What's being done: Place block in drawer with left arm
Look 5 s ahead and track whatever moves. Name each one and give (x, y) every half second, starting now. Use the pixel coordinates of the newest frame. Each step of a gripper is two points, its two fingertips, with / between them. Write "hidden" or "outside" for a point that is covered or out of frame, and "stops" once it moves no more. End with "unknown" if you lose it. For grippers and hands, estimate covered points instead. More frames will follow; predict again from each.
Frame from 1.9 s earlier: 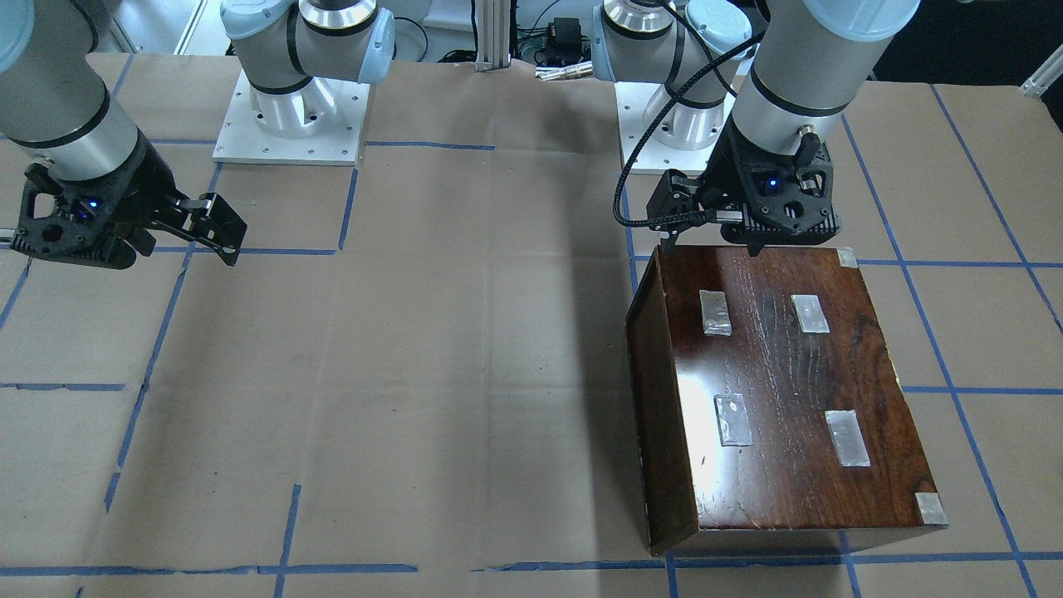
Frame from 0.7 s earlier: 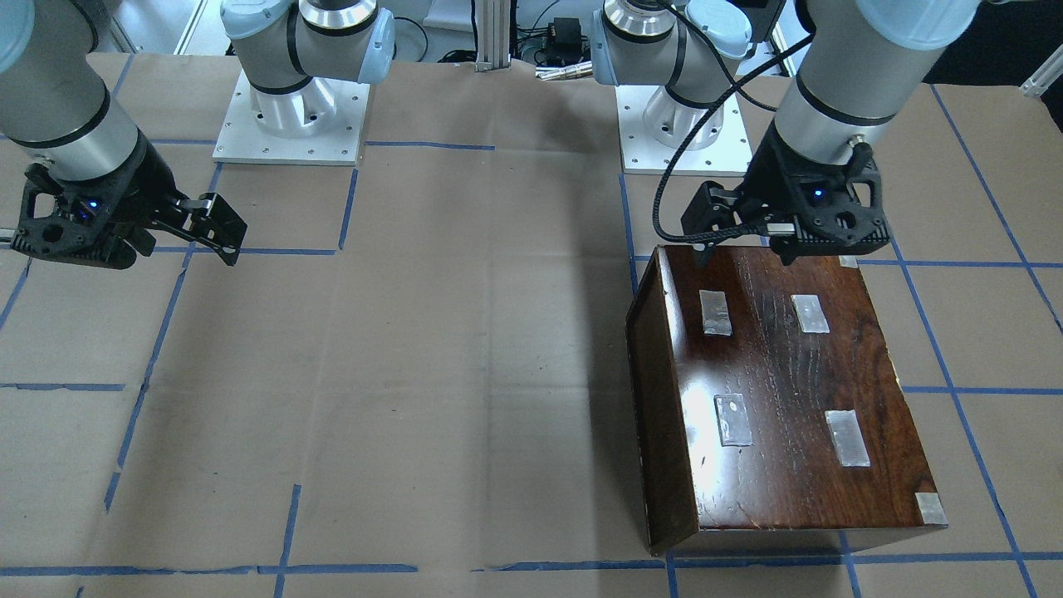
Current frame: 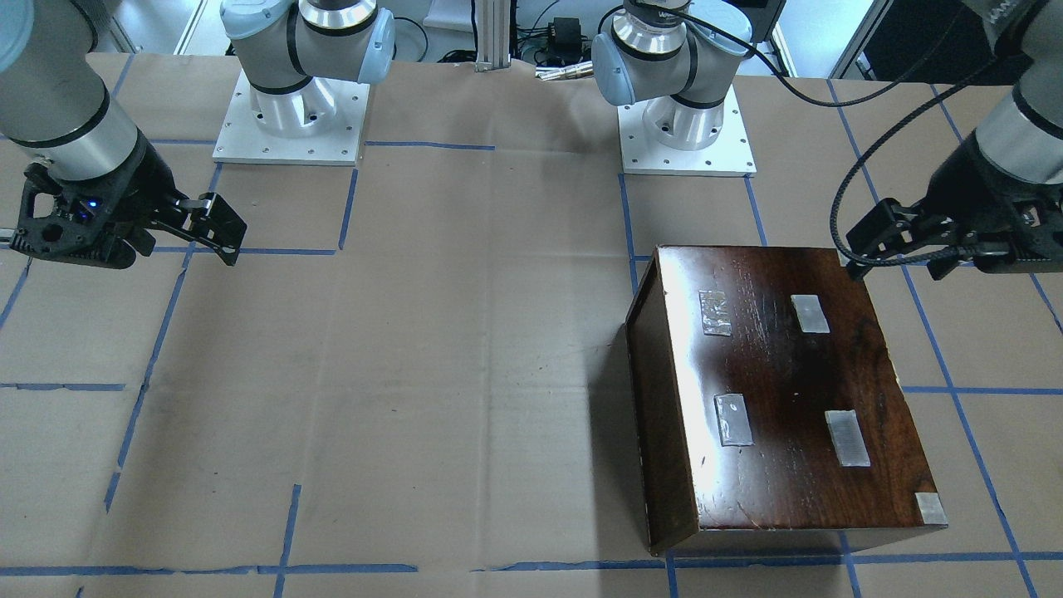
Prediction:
robot's left gripper: (929, 274)/(855, 275) (993, 291)/(930, 284) (986, 318)/(931, 309) (983, 351)/(933, 341) (962, 377)/(915, 368) (947, 391)/(900, 379) (937, 398)/(891, 385) (931, 406)/(886, 393) (935, 408)/(890, 395) (946, 410)/(900, 397) (964, 407)/(914, 395)

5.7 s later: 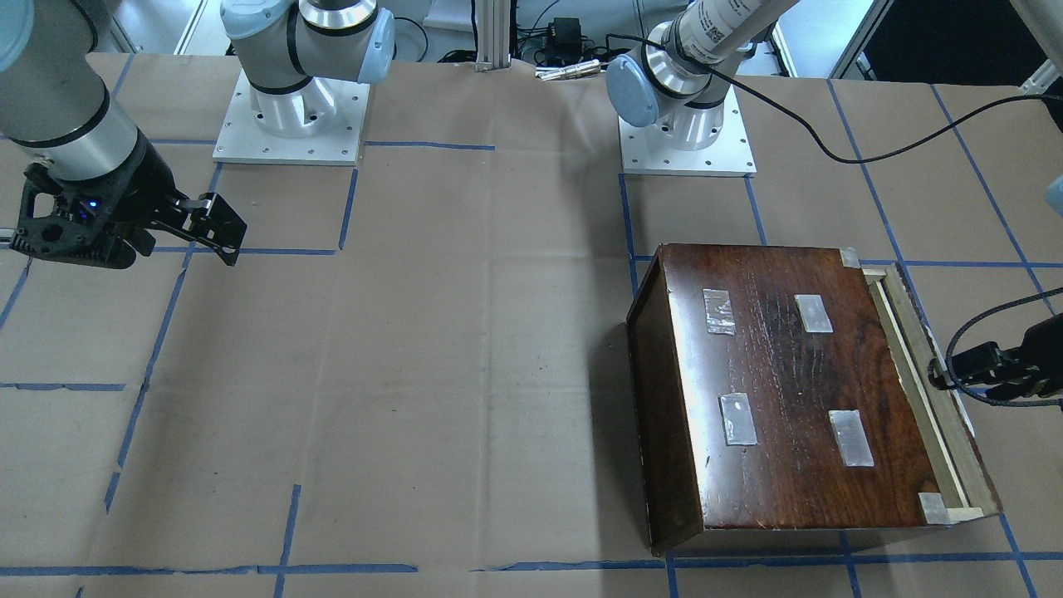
light wooden drawer: (854, 392) (866, 392) (876, 392) (885, 392) (894, 392) (899, 392) stops
robot's left gripper: (987, 399)/(935, 390) (1002, 397)/(948, 389) (1014, 397)/(957, 389) (1029, 396)/(971, 389) (1041, 392)/(981, 386) (1061, 387)/(1002, 381) outside/(1037, 374) outside outside outside outside

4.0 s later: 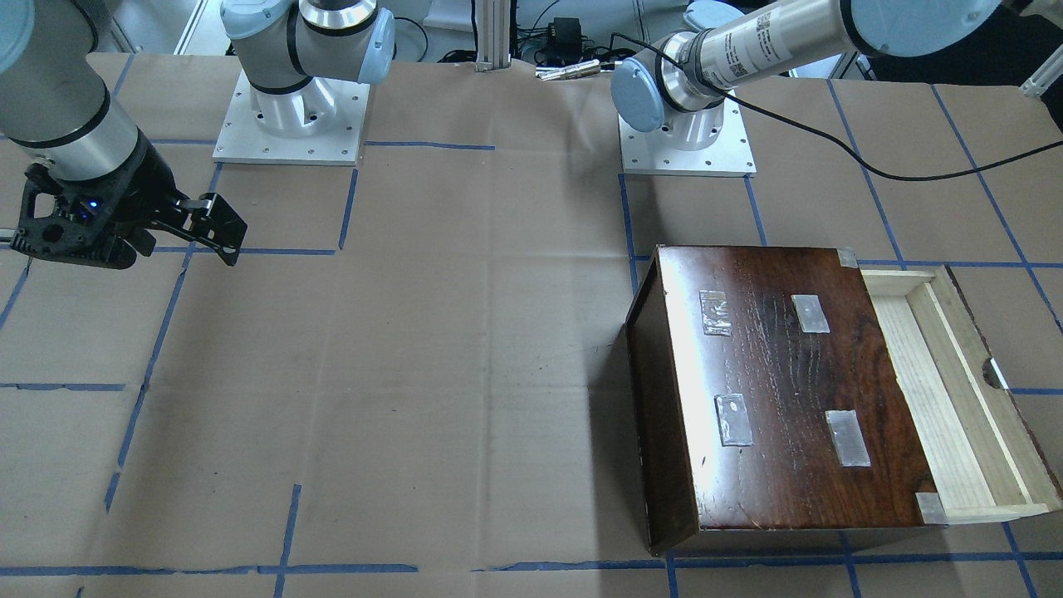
robot's left gripper: outside outside outside outside outside outside outside outside outside outside/(1034, 325) (1000, 345)/(960, 343)

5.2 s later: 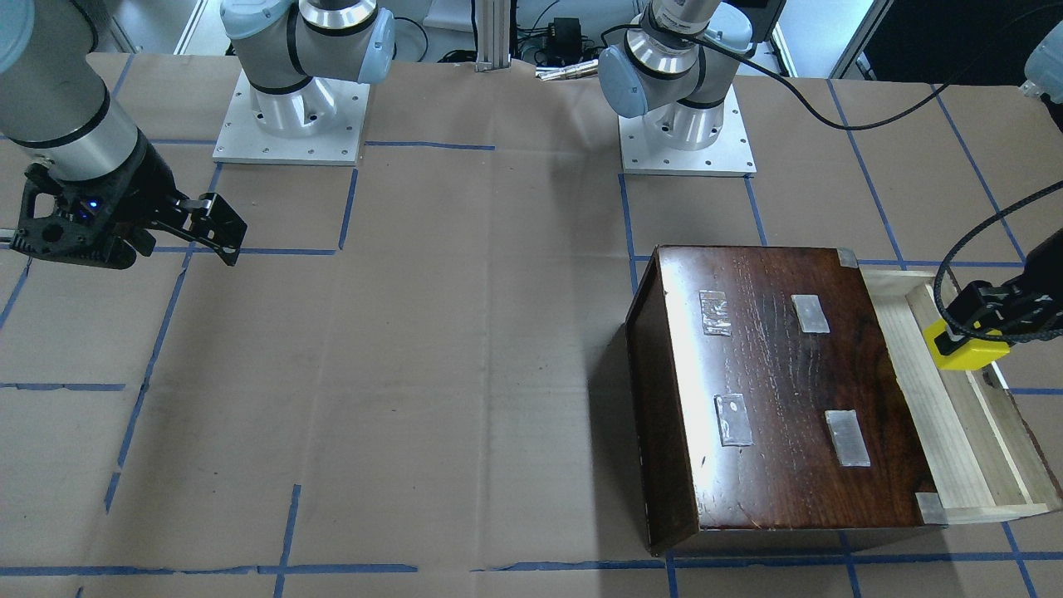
yellow block: (963, 346) (936, 368) (926, 383) (920, 394) stops
robot's left gripper: (981, 351)/(942, 349) (951, 372)/(914, 370) (940, 387)/(905, 386) (956, 386)/(904, 384) (995, 366)/(930, 366) (995, 329)/(928, 334) (935, 291)/(863, 298) (814, 257)/(741, 264) (743, 246)/(670, 249) stops

